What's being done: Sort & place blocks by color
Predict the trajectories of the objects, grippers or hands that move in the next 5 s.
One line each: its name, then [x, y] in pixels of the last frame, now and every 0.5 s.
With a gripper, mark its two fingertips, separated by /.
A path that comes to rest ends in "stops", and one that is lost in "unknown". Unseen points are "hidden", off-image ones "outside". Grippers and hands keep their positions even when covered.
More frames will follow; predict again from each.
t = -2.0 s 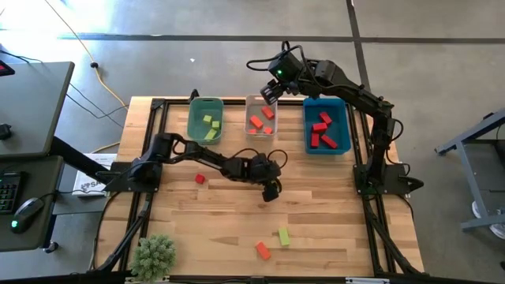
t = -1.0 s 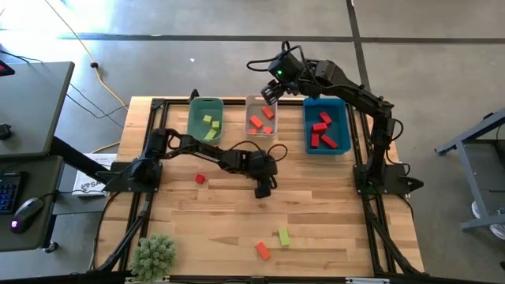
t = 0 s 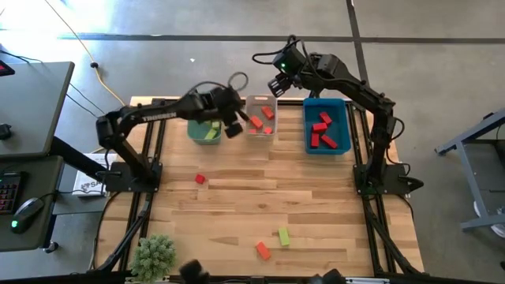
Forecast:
robot's left gripper: [234, 111]/[236, 115] [211, 103]/[214, 107] [207, 114]/[211, 117] [208, 118]/[213, 121] [209, 118]/[217, 123] [216, 124]/[222, 131] [217, 147]/[224, 156] [207, 170]/[213, 179] [205, 180]/[211, 190] stops
robot's right gripper: [282, 77]/[293, 71] [282, 80]/[290, 72] [276, 87]/[283, 80] [278, 111]/[285, 104] [270, 139]/[278, 132] [270, 163]/[277, 154] [272, 187]/[282, 176] [265, 217]/[275, 206] [256, 233]/[264, 222] [246, 247]/[252, 235] [240, 251]/[246, 239]

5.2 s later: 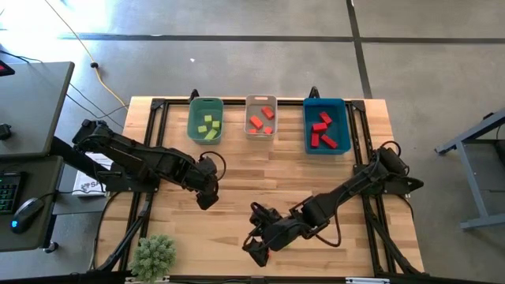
robot's left gripper: [204, 182]/[210, 192] [204, 182]/[210, 192] [205, 181]/[211, 191] [205, 180]/[212, 188] [206, 180]/[213, 189] [207, 179]/[214, 188] [207, 179]/[213, 188] [206, 177]/[213, 187] [202, 171]/[208, 180] [201, 160]/[208, 169] [204, 152]/[212, 160]
robot's right gripper: [243, 248]/[249, 236] [252, 249]/[260, 237] [258, 252]/[267, 242] [259, 255]/[267, 244] [263, 250]/[273, 241] [268, 245]/[274, 239] [269, 243]/[273, 239] [261, 233]/[265, 229] [251, 208]/[255, 204] [248, 160]/[251, 157] [256, 120]/[260, 117]

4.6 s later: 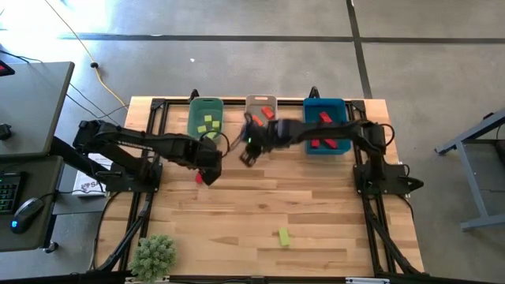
robot's left gripper: [201, 158]/[208, 166] [205, 152]/[214, 159] [205, 155]/[214, 161] [205, 159]/[215, 163] [196, 170]/[206, 173] [192, 175]/[203, 177] [191, 177]/[201, 179] [194, 179]/[204, 181] [195, 178]/[205, 181] [197, 173]/[206, 176] [201, 174]/[205, 177]
robot's right gripper: [249, 150]/[252, 147] [256, 115]/[260, 112] [255, 118]/[258, 114] [257, 120]/[261, 114] [257, 122]/[261, 115] [257, 122]/[261, 115] [257, 122]/[261, 115] [257, 122]/[261, 115] [256, 122]/[261, 115] [255, 121]/[260, 114] [253, 126]/[257, 120]

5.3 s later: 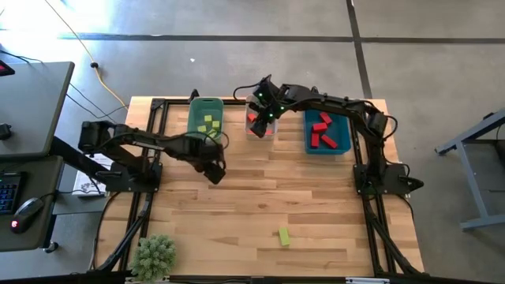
red cube: hidden hidden hidden [239, 134] [241, 125] [243, 121] [244, 120] [246, 119] [247, 118] hidden hidden
robot's left gripper: [209, 170]/[212, 173] [229, 157]/[232, 160] [242, 144]/[243, 145] [244, 131]/[243, 131] [246, 122]/[245, 122] [246, 119]/[245, 118] [246, 118]/[245, 117] [247, 118]/[245, 118] [247, 113]/[246, 116] [244, 108]/[244, 111] [243, 109]/[243, 114]
robot's right gripper: [251, 130]/[255, 123] [249, 135]/[251, 127] [249, 144]/[250, 134] [244, 140]/[244, 129] [239, 131]/[240, 120] [239, 126]/[241, 114] [240, 122]/[241, 116] [241, 122]/[242, 116] [244, 119]/[247, 113] [252, 113]/[255, 108] [279, 106]/[283, 101]

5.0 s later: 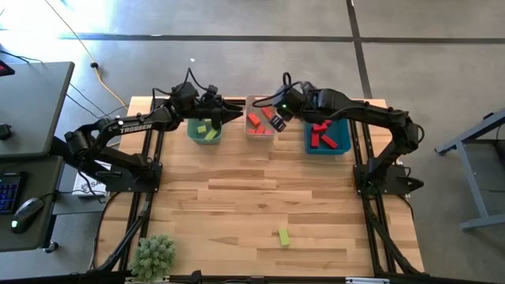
robot's left gripper: [243, 109]/[243, 114] [242, 108]/[243, 114] [242, 108]/[243, 115] [237, 98]/[242, 106] [234, 92]/[240, 101] [233, 92]/[239, 100] [226, 89]/[234, 96] [222, 95]/[230, 102] [224, 111]/[231, 119] [230, 125]/[236, 133] [233, 139]/[240, 146]
robot's right gripper: [279, 106]/[283, 101] [310, 111]/[315, 108] [322, 126]/[327, 124] [319, 118]/[324, 116] [319, 110]/[324, 109] [318, 119]/[324, 118] [313, 116]/[321, 115] [301, 117]/[310, 116] [281, 143]/[290, 141] [277, 172]/[287, 170] [282, 199]/[292, 197]

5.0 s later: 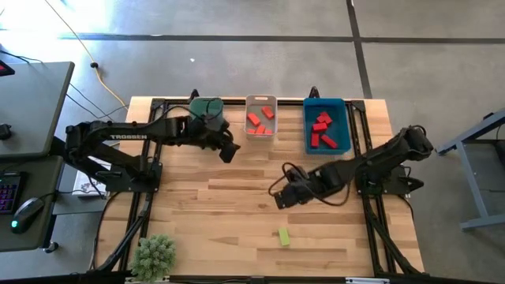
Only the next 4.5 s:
long green block: [284, 237] [284, 237] [284, 237] [284, 237] hidden hidden hidden hidden hidden [238, 162]
robot's left gripper: [233, 139]/[240, 146] [235, 155]/[241, 162] [232, 159]/[238, 166] [226, 161]/[233, 167] [226, 160]/[233, 166] [226, 159]/[233, 166] [226, 159]/[233, 166] [226, 160]/[233, 167] [228, 156]/[235, 161] [228, 140]/[236, 143]
robot's right gripper: [282, 199]/[292, 197] [265, 213]/[272, 208] [268, 211]/[275, 205] [268, 229]/[277, 223] [276, 237]/[285, 232] [279, 239]/[289, 234] [284, 239]/[292, 236] [285, 234]/[289, 232] [270, 212]/[274, 209] [256, 175]/[259, 171]

